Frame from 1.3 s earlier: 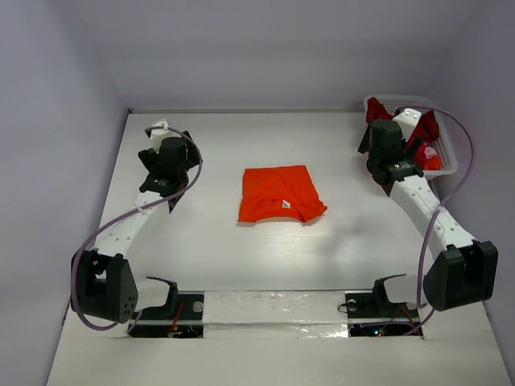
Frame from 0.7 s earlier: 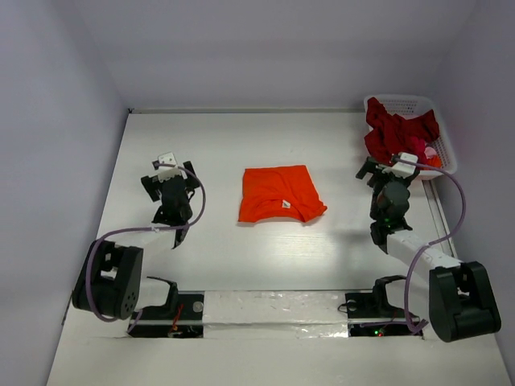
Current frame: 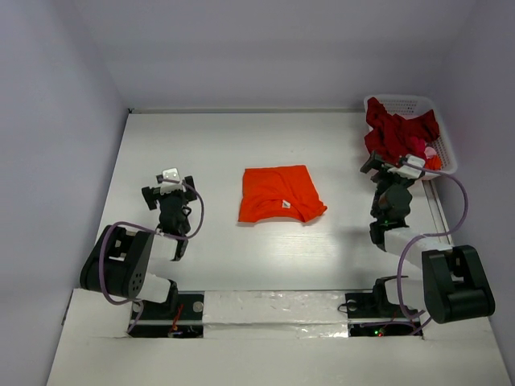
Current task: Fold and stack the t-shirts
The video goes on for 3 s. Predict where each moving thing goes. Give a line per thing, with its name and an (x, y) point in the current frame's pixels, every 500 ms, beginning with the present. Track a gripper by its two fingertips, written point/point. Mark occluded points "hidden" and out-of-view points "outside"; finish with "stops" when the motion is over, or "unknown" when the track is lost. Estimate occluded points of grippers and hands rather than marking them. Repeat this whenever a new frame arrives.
robot's left gripper: (153, 186)/(182, 179) (153, 186)/(182, 179) (153, 180)/(182, 174) (155, 163)/(184, 160) (160, 163)/(188, 163) (168, 182)/(195, 185) (167, 181)/(195, 183)

